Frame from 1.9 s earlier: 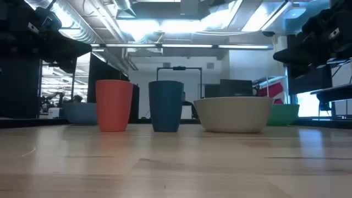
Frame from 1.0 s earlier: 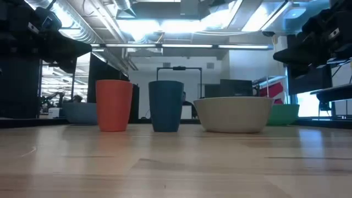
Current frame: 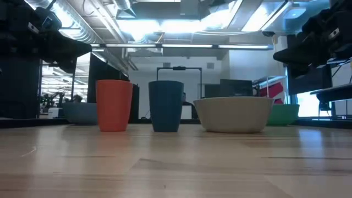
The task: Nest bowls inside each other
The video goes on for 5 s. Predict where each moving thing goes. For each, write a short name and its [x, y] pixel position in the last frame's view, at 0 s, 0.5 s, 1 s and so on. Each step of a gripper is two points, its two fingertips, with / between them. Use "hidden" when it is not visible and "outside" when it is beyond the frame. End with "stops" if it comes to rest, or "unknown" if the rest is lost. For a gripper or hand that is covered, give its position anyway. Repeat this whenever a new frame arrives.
green bowl: [278, 114] [278, 114] [278, 114] [278, 114] [278, 114] [278, 114] [283, 113] [272, 103] [247, 89] [230, 84] [234, 105]
robot's right gripper: [276, 54]/[276, 54] [265, 30]/[265, 30] [239, 42]/[239, 43] [232, 77]/[236, 79] [241, 91]/[247, 90] [261, 101]/[269, 97] [270, 116]/[276, 113] [254, 96]/[254, 96] [245, 38]/[245, 38] [231, 76]/[231, 76] [234, 105]/[234, 105]

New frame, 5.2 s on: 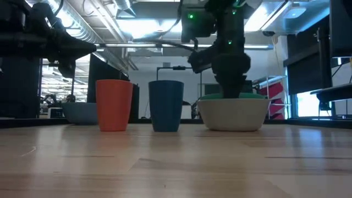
large pink bowl: hidden hidden hidden hidden hidden hidden hidden [350, 91] [312, 96] [264, 101] [243, 103]
robot's right gripper: [229, 106]/[229, 106] [229, 112]/[230, 111] [232, 83]/[233, 84] [323, 28]/[314, 34] outside outside outside outside [298, 103]/[299, 103] [267, 104]/[267, 104] [254, 103]/[259, 105]

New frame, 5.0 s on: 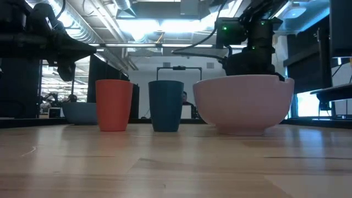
beige bowl: hidden hidden hidden hidden hidden [231, 84] [235, 86] [240, 88] hidden hidden hidden
robot's left gripper: [96, 51]/[96, 51] [96, 51]/[96, 51] [96, 52]/[96, 52] [96, 51]/[96, 51] [96, 51]/[96, 51] [96, 51]/[96, 51] [96, 51]/[96, 51] [96, 50]/[96, 50] [93, 28]/[93, 27] outside outside
robot's right gripper: [254, 103]/[259, 105] [225, 73]/[232, 77] [209, 85]/[216, 87] [210, 102]/[218, 103] [213, 110]/[214, 110] [222, 58]/[222, 58] [248, 40]/[248, 40] [243, 74]/[242, 75] [258, 7]/[252, 22] [278, 1]/[277, 7] [295, 13]/[295, 17]

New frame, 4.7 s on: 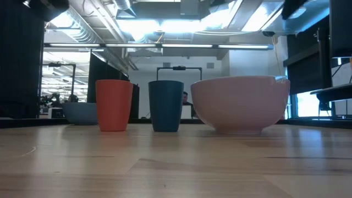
beige bowl: hidden hidden hidden hidden [41, 22] [156, 46] [246, 67] [239, 78] [234, 83] stops
robot's left gripper: outside outside outside outside [87, 49]/[87, 49] [211, 34]/[211, 34] [233, 81]/[233, 81] [218, 86]/[218, 85] [221, 79]/[223, 75] [173, 66]/[174, 64] [112, 79]/[116, 79]
robot's right gripper: [287, 9]/[288, 13] [293, 12]/[293, 16] [292, 10]/[292, 14] [296, 8]/[296, 13] outside outside outside outside outside outside outside

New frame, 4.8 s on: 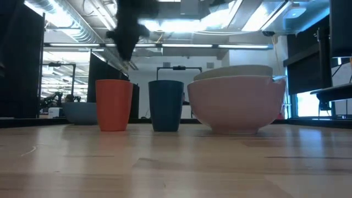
blue-grey bowl: [84, 113] [84, 113] [84, 113] [96, 105] [155, 63] [215, 21] [222, 54] [229, 63] [231, 72] stops
robot's left gripper: [131, 71]/[135, 71] [100, 94]/[105, 95] [98, 104]/[103, 104] [97, 114]/[97, 115] [158, 54]/[158, 54] [211, 9]/[211, 9] [215, 48]/[215, 48] [213, 66]/[212, 66] [192, 50]/[188, 48] [164, 54]/[163, 51] [121, 65]/[119, 62]

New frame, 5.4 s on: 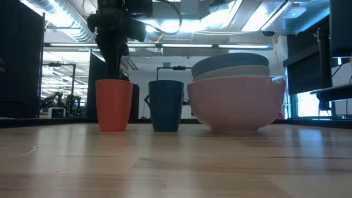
red cup: [114, 105] [114, 105] [132, 84] [150, 63] [162, 54] [147, 65] [146, 69] [144, 71] [145, 84] [145, 87] [145, 87]
dark blue cup: [166, 106] [166, 106] [167, 106] [168, 106] [169, 105] [151, 104] [148, 104] [146, 104] stops
robot's left gripper: [117, 76]/[115, 73] [120, 89]/[118, 87] [113, 99]/[113, 99] [149, 58]/[149, 58] [164, 59]/[164, 59] [150, 74]/[150, 74] [147, 75]/[147, 75] [149, 76]/[149, 75] [150, 75]/[148, 74] [145, 28]/[145, 27] outside

